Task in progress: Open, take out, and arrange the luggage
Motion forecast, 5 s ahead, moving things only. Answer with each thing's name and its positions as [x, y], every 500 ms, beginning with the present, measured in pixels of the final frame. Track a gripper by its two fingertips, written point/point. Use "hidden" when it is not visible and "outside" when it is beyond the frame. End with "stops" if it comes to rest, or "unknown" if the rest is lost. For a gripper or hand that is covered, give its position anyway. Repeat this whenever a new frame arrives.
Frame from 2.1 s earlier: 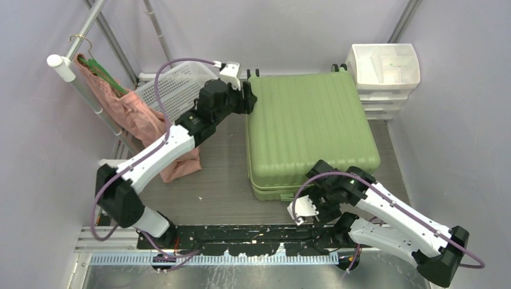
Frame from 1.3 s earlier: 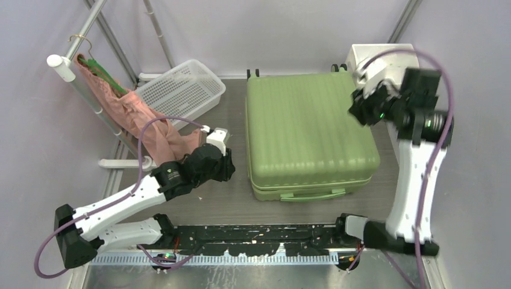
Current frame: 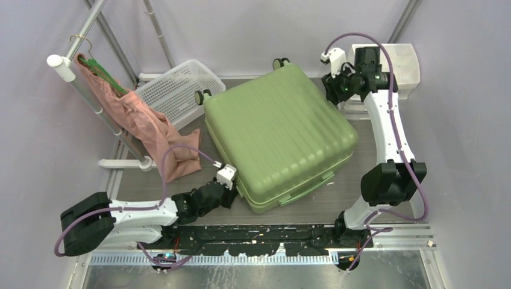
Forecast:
green hard-shell suitcase: [279, 137] [301, 125] [303, 125] [303, 125] [303, 125] [317, 131] [330, 138] stops
robot's left gripper: [236, 189]/[238, 191] [291, 185]/[293, 188] [267, 201]/[274, 211] [241, 203]/[250, 210] [233, 199]/[241, 205] [234, 196]/[242, 205] [251, 197]/[258, 208] [269, 192]/[277, 203] [268, 186]/[278, 193] [271, 183]/[277, 187] [272, 184]/[274, 185]
robot's right gripper: [327, 98]/[335, 92] [333, 130]/[346, 117] [297, 153]/[304, 130] [230, 129]/[239, 108] [224, 123]/[232, 110] [235, 145]/[239, 133] [258, 175]/[259, 162] [258, 174]/[259, 161] [256, 172]/[258, 159] stops

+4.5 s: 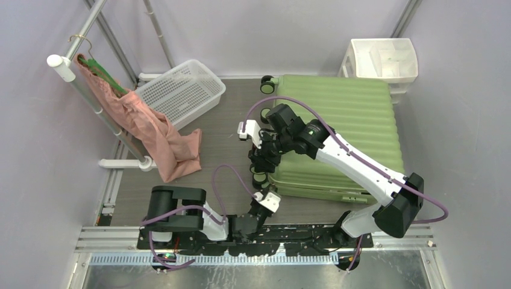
robot's left gripper: [271, 183]/[277, 186] [272, 184]/[274, 185] [272, 184]/[274, 185] [269, 182]/[273, 184] [266, 180]/[272, 183] [269, 183]/[275, 188] [269, 180]/[275, 185] [271, 183]/[272, 183] [271, 183]/[272, 183] [267, 179]/[268, 179] [266, 178]/[266, 179]

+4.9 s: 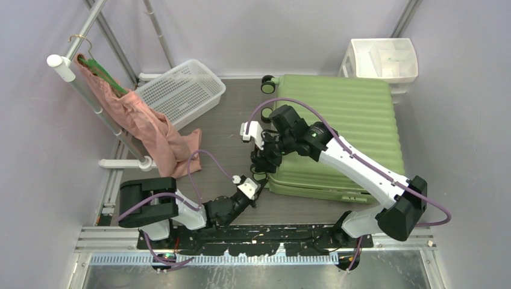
green hard-shell suitcase: [334, 137] [334, 141] [334, 145] [336, 147] [339, 149] stops
robot's left gripper: [266, 178]/[266, 179] [268, 181]/[269, 182] [271, 186]/[271, 186] [275, 186]/[276, 187] [275, 180]/[276, 180] [270, 169]/[271, 169] [264, 150]/[264, 150] [258, 133]/[258, 133] [258, 128]/[259, 128] [253, 122]/[254, 123] [247, 149]/[257, 156]
robot's right gripper: [255, 170]/[257, 157] [260, 182]/[260, 168] [269, 195]/[265, 181] [281, 206]/[274, 193] [288, 212]/[279, 199] [294, 216]/[283, 203] [296, 219]/[285, 206] [299, 221]/[287, 208] [302, 223]/[289, 210] [305, 226]/[292, 213] [306, 227]/[285, 205]

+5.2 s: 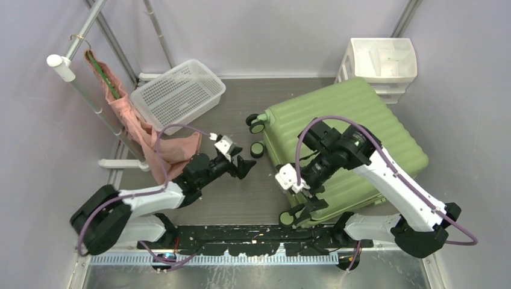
green hard-shell suitcase: [342, 151] [342, 151] [342, 151] [325, 150] [301, 147] [293, 145] [294, 143] [295, 142] stops
robot's left gripper: [243, 149]/[255, 160] [241, 119]/[254, 136] [256, 119]/[263, 131] [247, 128]/[253, 135] [212, 144]/[221, 150] [212, 147]/[222, 152] [221, 152]/[230, 157] [227, 155]/[237, 160] [224, 156]/[234, 161] [223, 159]/[233, 163] [205, 159]/[221, 169]
robot's right gripper: [300, 216]/[281, 191] [302, 186]/[298, 162] [304, 188]/[301, 166] [305, 184]/[304, 165] [326, 154]/[327, 151] [361, 154]/[362, 154] [359, 130]/[361, 129] [356, 125]/[364, 118] [304, 148]/[307, 129] [293, 195]/[280, 171] [272, 179]/[259, 153]

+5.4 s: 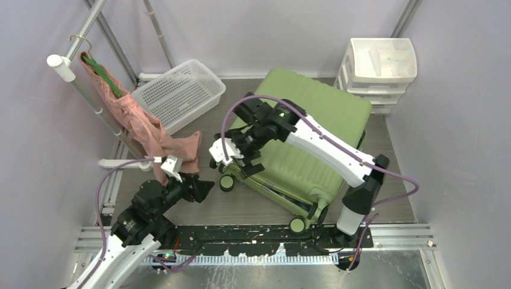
robot's left gripper: [200, 176]/[214, 182] [202, 177]/[217, 181] [211, 171]/[223, 179] [218, 167]/[225, 173] [223, 166]/[227, 170] [229, 171]/[232, 176] [223, 163]/[228, 169] [230, 175]/[233, 179] [230, 172]/[233, 176] [224, 166]/[229, 171] [227, 168]/[230, 173]
robot's right gripper: [241, 176]/[225, 152] [228, 175]/[211, 157] [224, 172]/[211, 161] [224, 173]/[211, 162] [226, 171]/[214, 161] [230, 174]/[218, 165] stops

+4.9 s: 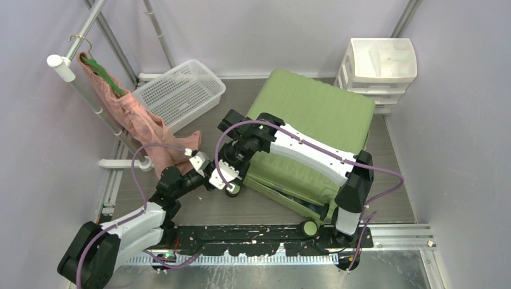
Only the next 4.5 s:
robot's left gripper: [225, 166]/[230, 171] [229, 171]/[230, 171] [224, 164]/[229, 170] [229, 171]/[230, 171] [225, 166]/[225, 167] [228, 155]/[229, 155] [205, 160]/[215, 162] [207, 178]/[217, 178] [220, 196]/[228, 197] [259, 223]/[268, 243]
robot's right gripper: [231, 176]/[219, 167] [231, 176]/[219, 167] [231, 176]/[219, 167] [231, 176]/[219, 167] [231, 176]/[219, 168] [231, 177]/[219, 167] [241, 191]/[224, 167] [271, 163]/[271, 137] [292, 139]/[302, 120] [300, 132]/[312, 117]

